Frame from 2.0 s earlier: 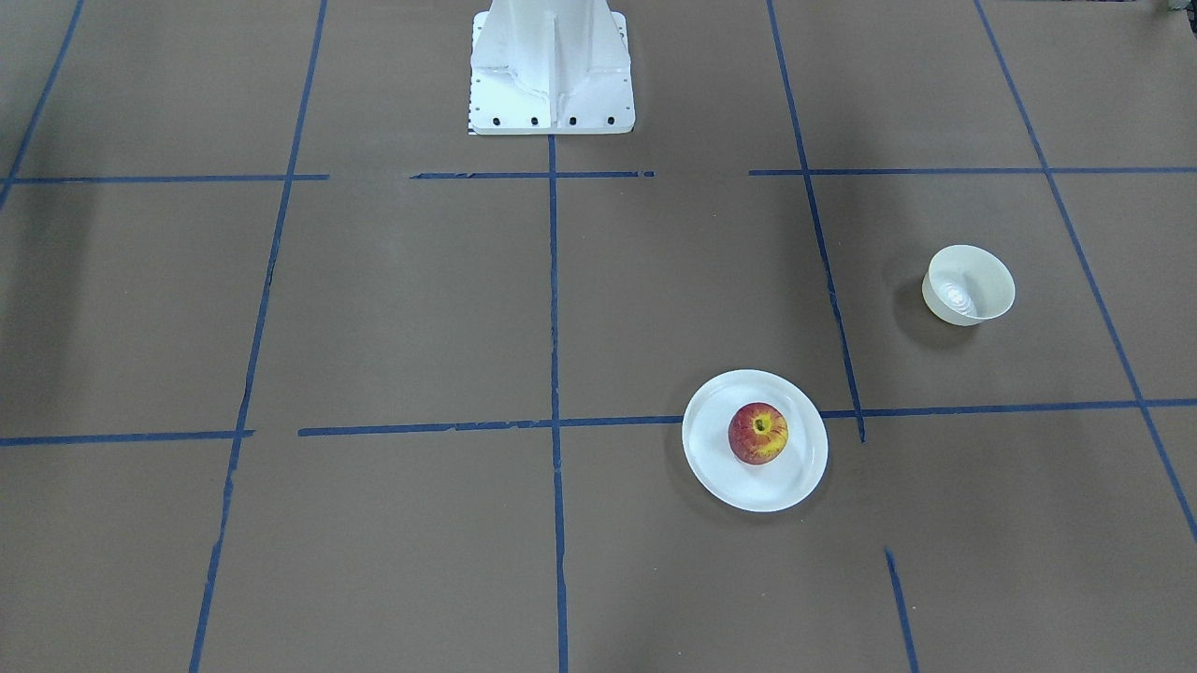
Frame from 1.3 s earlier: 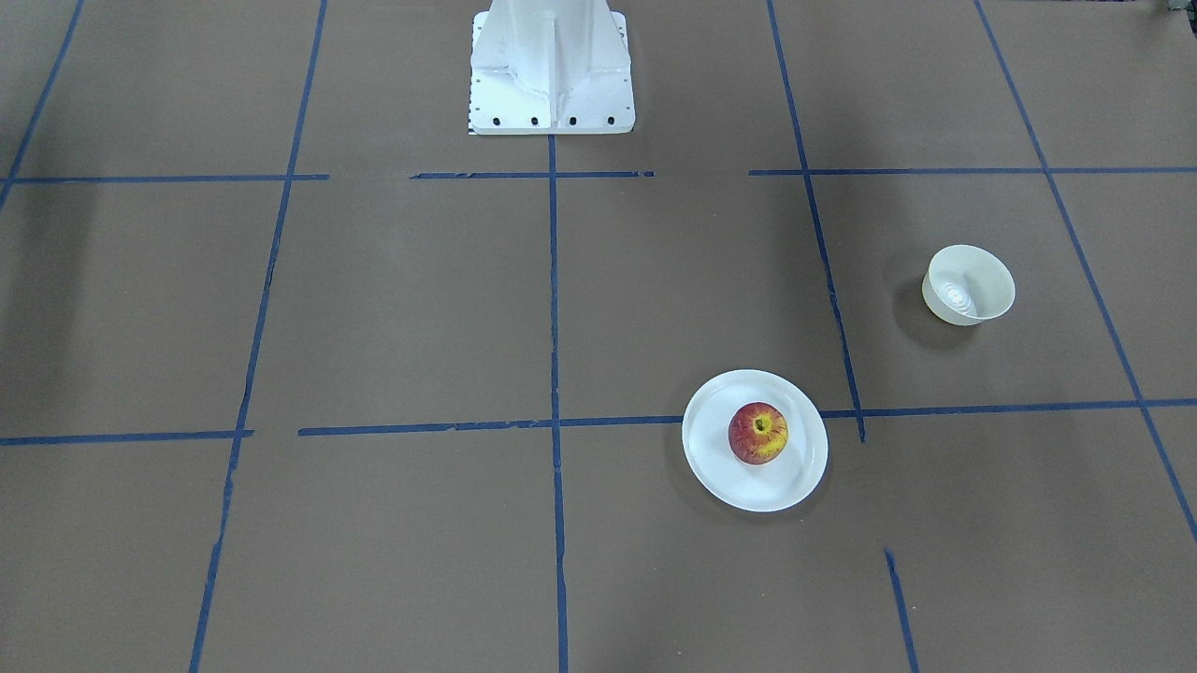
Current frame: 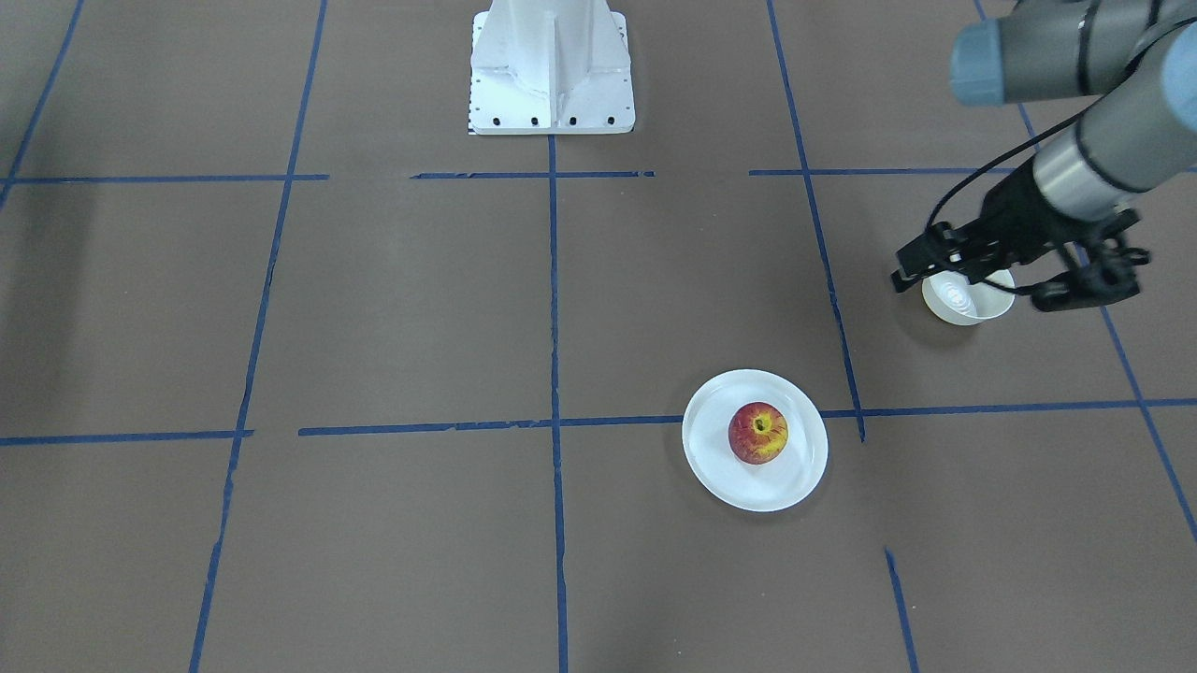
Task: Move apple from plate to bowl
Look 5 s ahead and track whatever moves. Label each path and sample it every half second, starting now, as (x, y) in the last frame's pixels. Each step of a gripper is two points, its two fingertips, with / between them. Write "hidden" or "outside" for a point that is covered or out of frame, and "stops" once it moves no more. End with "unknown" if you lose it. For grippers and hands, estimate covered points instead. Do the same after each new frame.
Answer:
red and yellow apple: (757, 432) (757, 432) (757, 432) (757, 433) (756, 435) (756, 437) (829, 372) (905, 309) (967, 261) stops
robot's left gripper: (978, 276)/(910, 281) (856, 349)/(789, 359) (829, 400)/(764, 413) (802, 424)/(737, 438) (788, 428)/(724, 442) (771, 432)/(724, 442) (832, 394)/(782, 404) (946, 269)/(897, 270) (979, 270)/(934, 271) (970, 282)/(927, 283) (978, 275)/(936, 276)

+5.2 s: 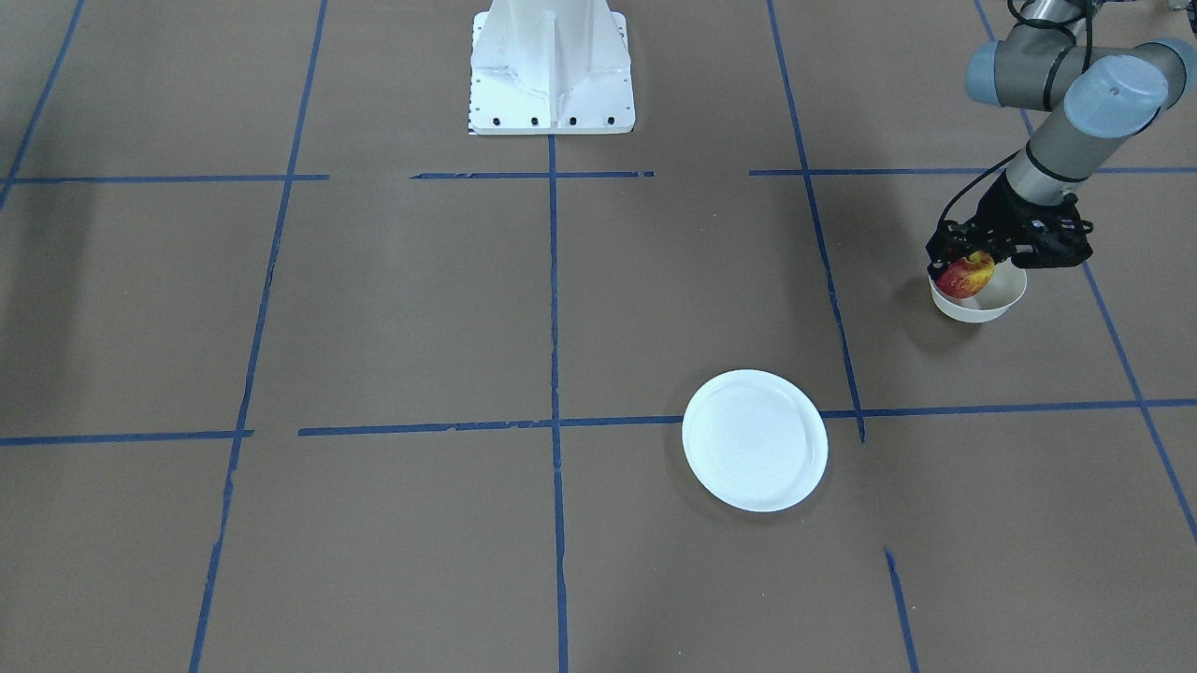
robot's left gripper: (979, 274)/(937, 276) (987, 266)/(931, 268) (1053, 218)/(991, 216) outside outside outside outside outside outside stops

